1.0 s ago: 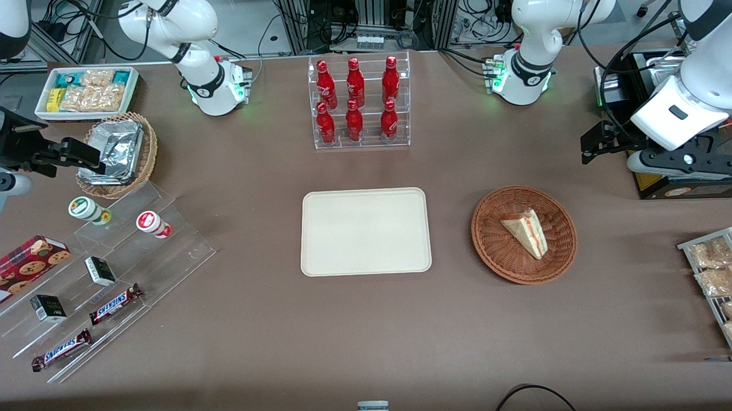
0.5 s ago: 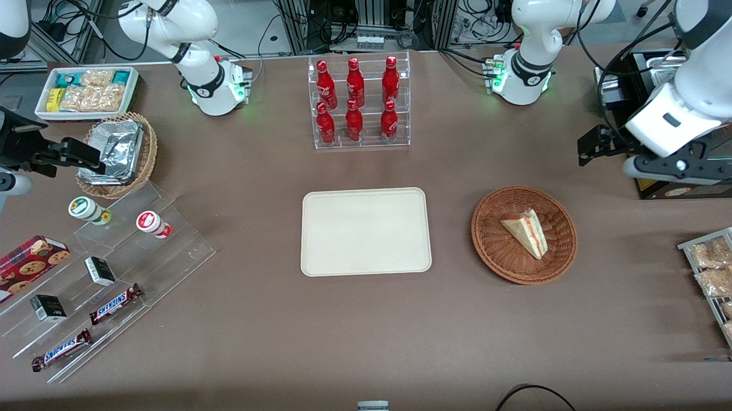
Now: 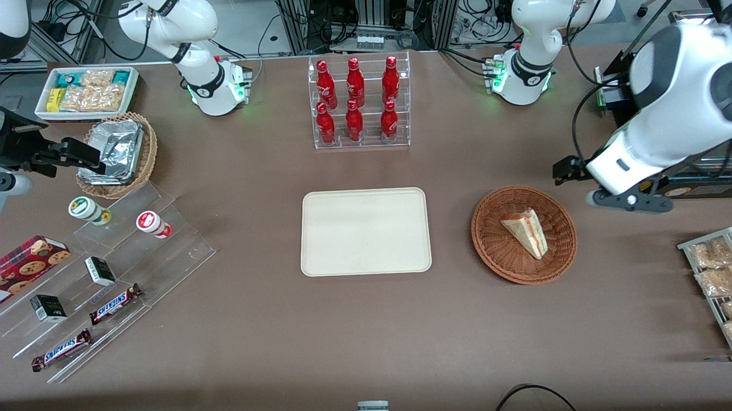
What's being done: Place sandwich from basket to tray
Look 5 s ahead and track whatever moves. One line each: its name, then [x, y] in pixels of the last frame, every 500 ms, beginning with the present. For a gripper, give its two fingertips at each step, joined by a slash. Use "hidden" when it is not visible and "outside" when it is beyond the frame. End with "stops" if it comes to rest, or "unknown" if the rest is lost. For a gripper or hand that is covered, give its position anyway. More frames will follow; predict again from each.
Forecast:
triangular sandwich: [527, 233] [527, 233] [527, 233] [527, 233] [527, 233] [528, 233] [532, 234] [516, 232] [441, 232] [385, 230] [371, 234]
gripper: [558, 182]/[600, 186] [539, 196]/[576, 197] [524, 208]/[557, 201] [522, 224]/[547, 207] [519, 231]/[541, 212] [516, 229]/[530, 215] [528, 223]/[534, 218] [513, 216]/[519, 215] [436, 217]/[441, 216] [380, 214]/[385, 213] [367, 221]/[372, 219]

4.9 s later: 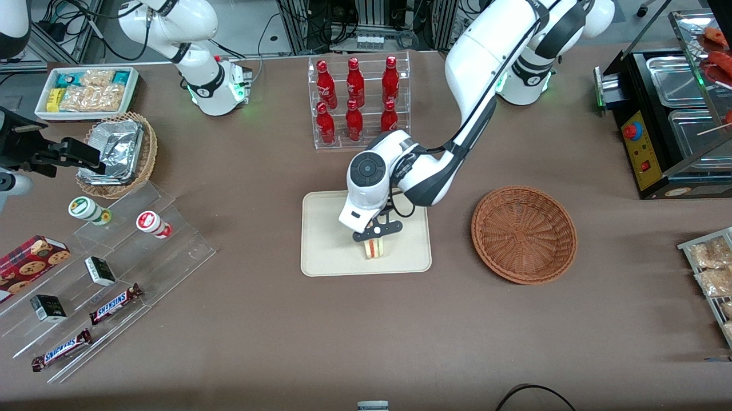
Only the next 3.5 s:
gripper: [368, 220]/[373, 219] [363, 224]/[376, 220] [355, 224]/[386, 215] [383, 235]/[417, 221] [449, 252]/[486, 240] [519, 226]/[561, 224] [582, 202]/[626, 205] [605, 182]/[653, 183]

